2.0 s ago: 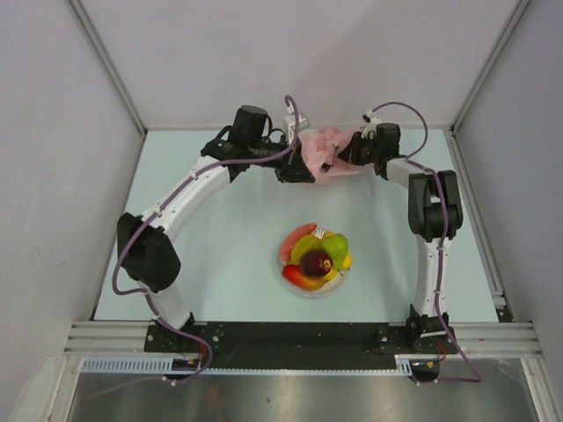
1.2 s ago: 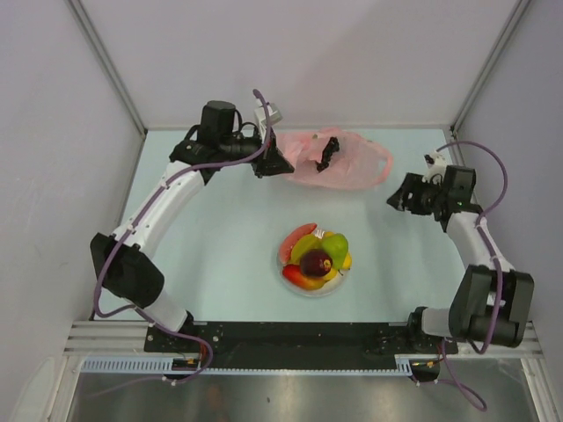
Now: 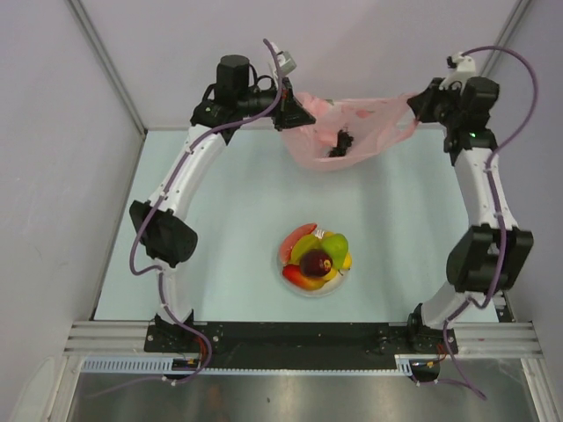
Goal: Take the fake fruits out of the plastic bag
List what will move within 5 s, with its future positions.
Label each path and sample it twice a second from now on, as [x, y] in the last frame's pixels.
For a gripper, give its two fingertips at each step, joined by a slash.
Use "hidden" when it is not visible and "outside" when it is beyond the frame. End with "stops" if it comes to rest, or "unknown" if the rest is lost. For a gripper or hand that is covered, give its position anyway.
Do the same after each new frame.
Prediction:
pink plastic bag: [347, 132] [369, 174] [374, 168] [374, 176] [368, 171] [363, 171] [366, 171] [368, 171] [367, 170] [357, 158] [349, 172]
dark grape bunch: [341, 143] [381, 186] [376, 184] [371, 185] hidden hidden hidden [373, 168] [357, 169] [316, 209] [311, 223]
robot's left gripper: [316, 120]/[316, 120] [319, 165]/[319, 165] [329, 160]/[329, 160] [328, 156]/[328, 156] [331, 163]/[331, 163] [331, 172]/[331, 172] [331, 172]/[331, 172] [336, 173]/[336, 173] [339, 153]/[342, 157] [290, 139]/[302, 146] [269, 154]/[281, 163]
robot's right gripper: [408, 101]/[408, 101] [396, 181]/[423, 179] [345, 165]/[361, 150] [360, 177]/[363, 174] [357, 187]/[372, 179] [357, 184]/[374, 174] [373, 180]/[373, 180] [373, 159]/[373, 159] [353, 163]/[353, 163] [312, 213]/[312, 213] [306, 224]/[306, 224]

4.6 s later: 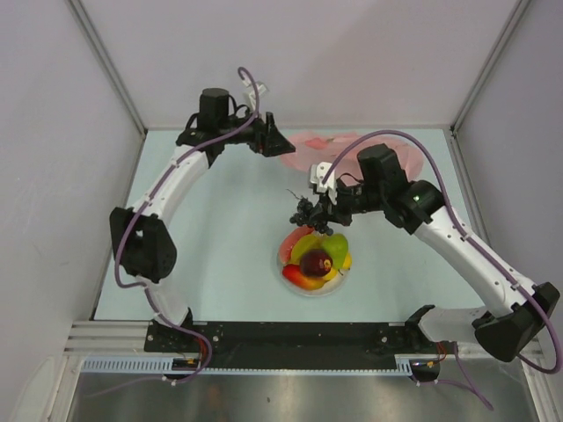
pink plastic bag: [355, 156] [348, 175] [343, 186] stops
dark grape bunch: [310, 215] [311, 225] [313, 232] [317, 236] [319, 239] [318, 241] [314, 245] [304, 243] [291, 244] stops
dark red apple: [316, 263] [316, 263] [316, 263] [317, 264] [334, 296] [354, 364] [349, 408] hidden hidden hidden hidden
watermelon slice: [296, 243] [296, 243] [296, 243] [295, 243] [295, 244] [295, 243] [292, 238] [272, 218] stops
yellow-green starfruit: [305, 249] [305, 249] [305, 249] [305, 250] [304, 252] [303, 252] [297, 252] [277, 247] [259, 246] stops
robot's left gripper: [284, 142]/[295, 148] [269, 155]/[281, 165] [269, 158]/[281, 167] [269, 157]/[281, 166] [270, 157]/[281, 166] [271, 157]/[282, 165] [272, 158]/[283, 166] [272, 156]/[283, 164] [263, 160]/[275, 172] [237, 183]/[253, 200] [229, 180]/[250, 196]
robot's right gripper: [310, 215]/[310, 215] [307, 225]/[307, 225] [310, 232]/[310, 232] [312, 237]/[312, 237] [313, 239]/[313, 239] [314, 242]/[314, 239] [316, 249]/[314, 234] [319, 250]/[318, 231] [326, 259]/[325, 237] [327, 252]/[331, 230] [321, 248]/[332, 221]

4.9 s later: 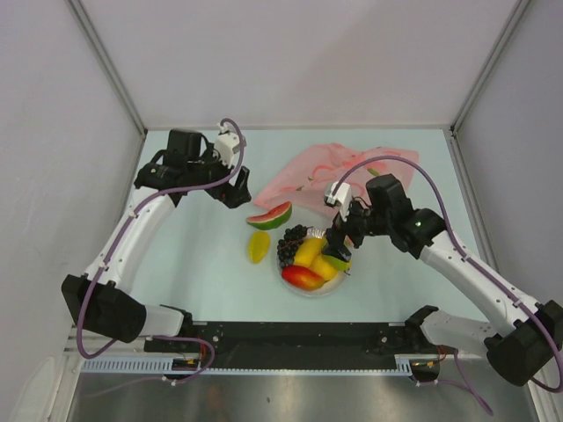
pink plastic bag: [341, 184] [341, 184] [347, 179] [363, 167] [369, 163] stops
yellow-green starfruit: [259, 246] [259, 246] [259, 246] [259, 246] [259, 247] [267, 248] [282, 249] [295, 250] [304, 251] [303, 258] [303, 258]
robot's left gripper: [230, 181]/[250, 197] [221, 183]/[245, 199] [222, 188]/[244, 204] [235, 222]/[256, 233] [244, 244]/[263, 251] [260, 245]/[263, 246] [258, 245]/[259, 246] [291, 252]/[292, 256] [297, 248]/[298, 253] [297, 234]/[304, 254] [234, 187]/[253, 187]
robot's right gripper: [321, 251]/[332, 223] [336, 218]/[357, 200] [373, 171]/[398, 165] [351, 171]/[374, 157] [362, 179]/[385, 169] [364, 186]/[387, 178] [368, 189]/[391, 182] stops

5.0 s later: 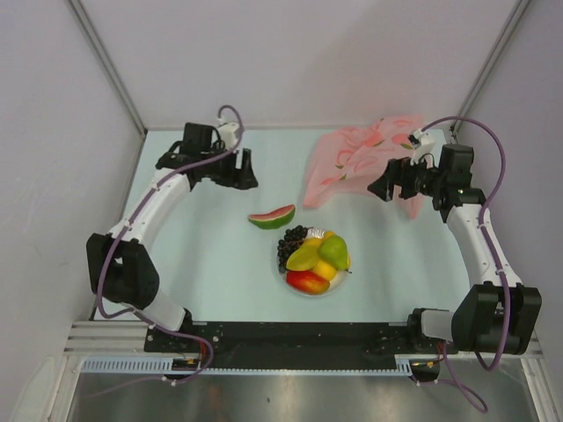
watermelon slice: [273, 217] [273, 217] [275, 218] [277, 221] [277, 186] [287, 186] [290, 183] [301, 188] [315, 198] [325, 211] [318, 218]
robot's left gripper: [240, 181]/[258, 185] [245, 215]/[256, 208] [252, 222]/[258, 217] [257, 209]/[257, 209] [258, 169]/[258, 169] [270, 166]/[270, 166] [272, 162]/[272, 162] [274, 160]/[274, 160] [259, 157]/[270, 159] [254, 159]/[266, 160] [254, 165]/[266, 166]
robot's right gripper: [369, 187]/[391, 180] [370, 188]/[393, 181] [372, 192]/[395, 186] [358, 189]/[379, 179] [302, 169]/[317, 157] [289, 173]/[299, 164] [291, 178]/[295, 173] [291, 183]/[293, 180] [319, 203]/[320, 201] [325, 212]/[326, 209] [317, 220]/[319, 218]

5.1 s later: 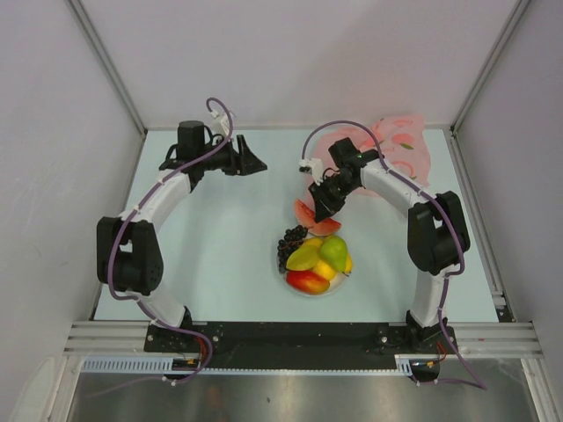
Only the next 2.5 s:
robot's right gripper: [317, 220]/[318, 218] [313, 225]/[319, 218] [315, 224]/[318, 221] [319, 229]/[321, 226] [314, 237]/[327, 222] [316, 232]/[329, 218]

